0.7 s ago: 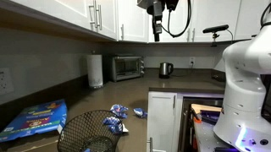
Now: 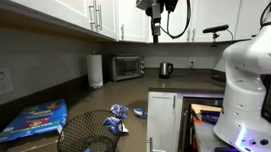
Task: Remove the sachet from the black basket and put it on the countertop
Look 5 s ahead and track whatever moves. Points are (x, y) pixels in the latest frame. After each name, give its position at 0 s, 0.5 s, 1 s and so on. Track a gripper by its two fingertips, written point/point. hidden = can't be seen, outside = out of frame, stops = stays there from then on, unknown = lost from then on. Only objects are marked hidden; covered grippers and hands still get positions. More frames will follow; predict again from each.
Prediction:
black robot gripper: (156, 43)/(158, 35) (141, 59)/(144, 51) (127, 76)/(130, 67) (112, 92)/(115, 83) (95, 111)/(101, 100) (91, 117)/(97, 104) (87, 131)/(94, 116) (84, 148)/(92, 139) outside outside outside

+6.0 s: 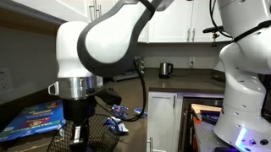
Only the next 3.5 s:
blue crumpled sachet: hidden hidden (100, 98) (103, 99) (109, 102) (115, 105) (108, 110) (103, 113)
black robot gripper: outside outside (102, 101)/(104, 98) (105, 103)/(106, 100) (109, 105)/(110, 102) (113, 108)/(114, 105) (112, 108)/(117, 101) (112, 108)/(119, 99)

